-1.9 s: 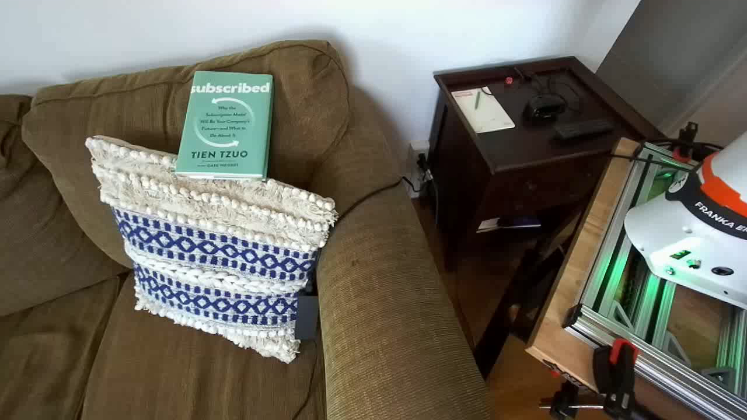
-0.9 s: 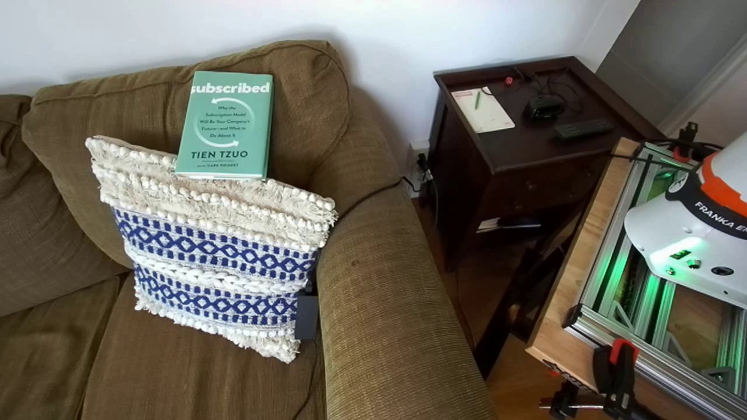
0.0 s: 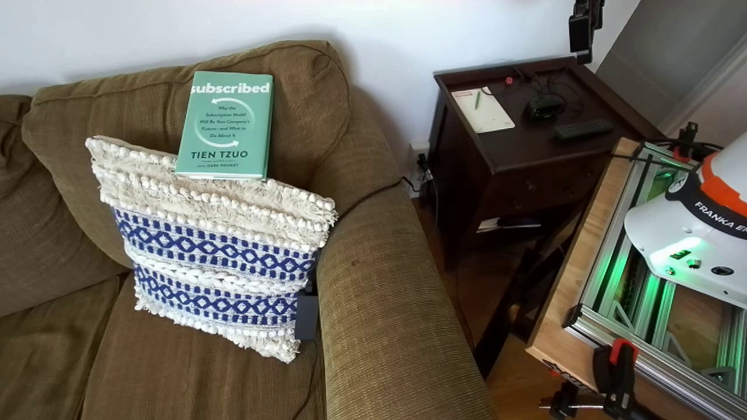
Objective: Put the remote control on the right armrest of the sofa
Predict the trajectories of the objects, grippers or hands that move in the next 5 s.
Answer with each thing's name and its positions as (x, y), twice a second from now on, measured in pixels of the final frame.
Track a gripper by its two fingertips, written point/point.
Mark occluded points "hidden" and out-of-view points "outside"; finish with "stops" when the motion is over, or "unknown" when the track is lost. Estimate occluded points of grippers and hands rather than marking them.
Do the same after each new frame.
gripper: (594, 28)/(585, 60) (593, 52)/(593, 83) (591, 60)/(592, 90) (591, 59)/(591, 90) (588, 69)/(587, 101) (575, 90)/(577, 119) (567, 101)/(574, 127) (569, 98)/(574, 124) (578, 100)/(583, 124) (589, 104)/(595, 125) (582, 109)/(590, 130)

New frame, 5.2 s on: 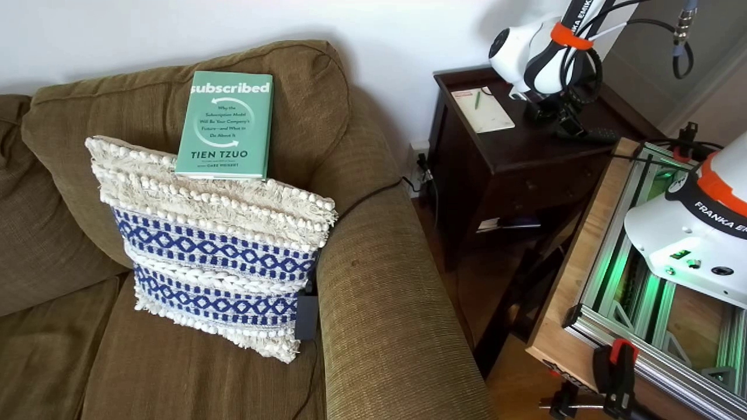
black remote control: (588, 134) (589, 133) (594, 130) (604, 127) (593, 118) (579, 115) (567, 124) (516, 156) (493, 170) (493, 169) (465, 198)
gripper: (577, 112)/(584, 133) (568, 119)/(574, 138) (572, 124)/(576, 135) (582, 121)/(585, 132) (566, 108)/(570, 121) (553, 105)/(555, 121) (539, 109)/(534, 128) (486, 142)/(472, 158) (475, 148)/(461, 163) (474, 148)/(459, 163) (450, 174)/(433, 187)

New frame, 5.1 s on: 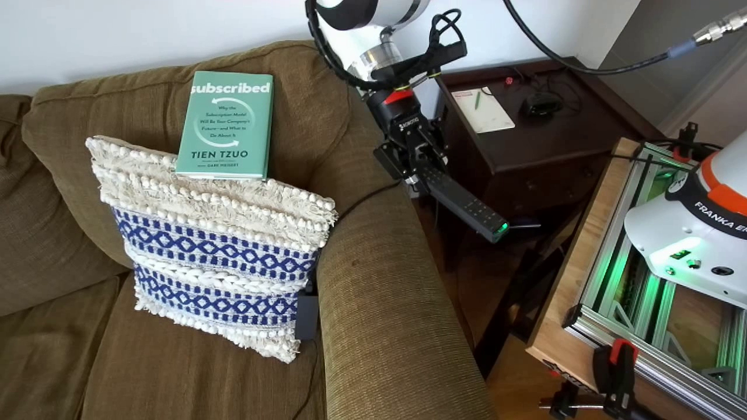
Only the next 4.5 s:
black remote control: (461, 202) (416, 242) (384, 256) (380, 266) stops
gripper: (446, 181)/(428, 193) (412, 221)/(389, 231) (385, 233)/(362, 240) (387, 241)/(364, 248) (388, 246)/(364, 252) (391, 238)/(355, 248) (391, 207)/(347, 219) (408, 152)/(364, 168) (441, 120)/(401, 140) (455, 112)/(416, 133)

